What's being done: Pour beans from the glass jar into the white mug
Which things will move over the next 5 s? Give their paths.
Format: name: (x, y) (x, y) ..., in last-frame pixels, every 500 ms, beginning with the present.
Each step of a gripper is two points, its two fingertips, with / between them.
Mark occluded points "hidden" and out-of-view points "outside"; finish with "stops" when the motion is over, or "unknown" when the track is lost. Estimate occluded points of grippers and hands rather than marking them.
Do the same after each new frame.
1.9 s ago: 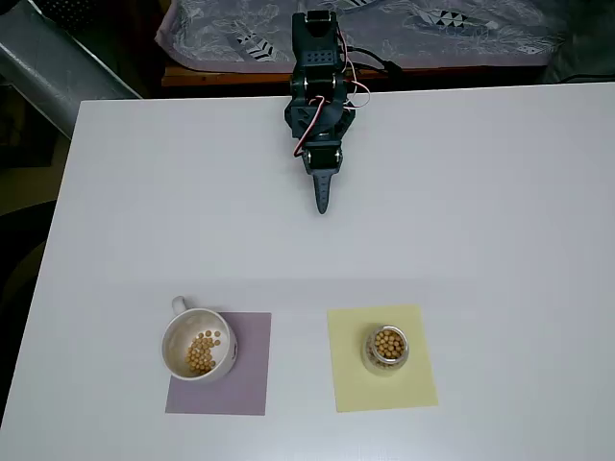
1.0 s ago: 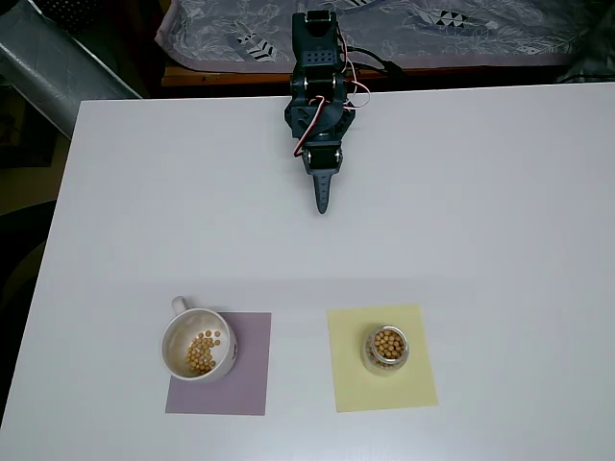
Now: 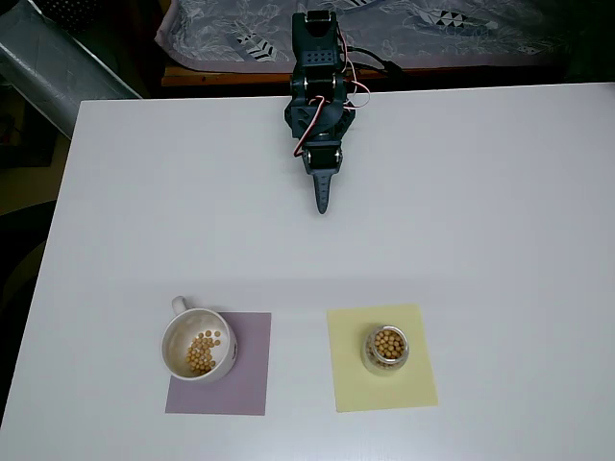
glass jar of beans: (385, 350) (385, 350) (385, 350) (385, 350) (385, 350) (385, 350) (384, 351) (372, 347) (325, 341) (275, 343) (257, 349)
gripper: (322, 215)/(322, 215) (320, 216)/(321, 218) (298, 204)/(332, 210) (288, 255)/(359, 263) (328, 311)/(401, 307) (361, 353)/(427, 341) (365, 373)/(409, 366) (365, 369)/(404, 363) (305, 364)/(344, 363) (269, 356)/(292, 365) (250, 364)/(261, 376)

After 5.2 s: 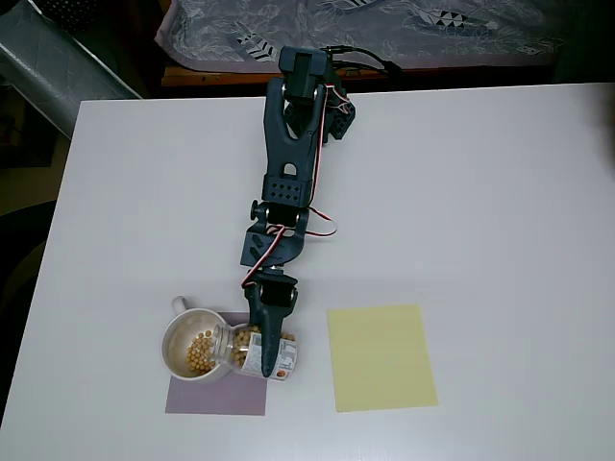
glass jar of beans: (256, 352) (253, 354) (248, 359) (243, 364) (240, 368) (239, 372) (237, 374) (256, 356) (280, 333) (304, 310) (351, 311)
gripper: (252, 365)/(262, 378) (256, 367)/(254, 382) (255, 371)/(245, 389) (254, 375)/(236, 393) (253, 377)/(229, 395) (253, 380)/(223, 396) (250, 382)/(220, 399) (251, 377)/(243, 403) (240, 358)/(255, 376) (284, 330)/(325, 334) (361, 329)/(398, 324)

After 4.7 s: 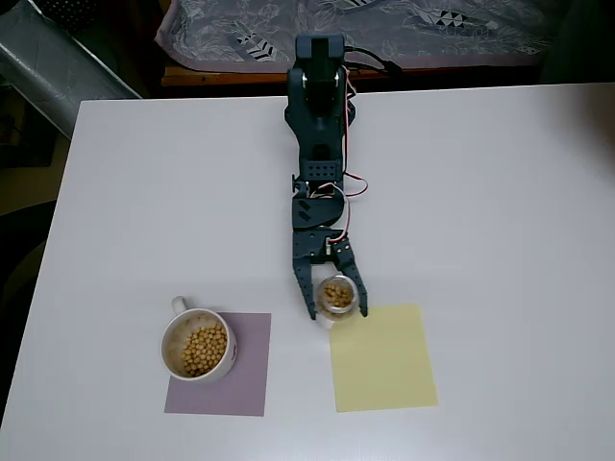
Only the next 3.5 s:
glass jar of beans: (335, 301) (364, 320) (392, 339) (388, 346) stops
gripper: (318, 323)/(359, 322) (379, 350)/(415, 342) (377, 366)/(414, 359) (369, 364)/(431, 352) (324, 301)/(409, 277) (291, 243)/(330, 237) (308, 228)/(311, 235) (315, 215)/(315, 215)

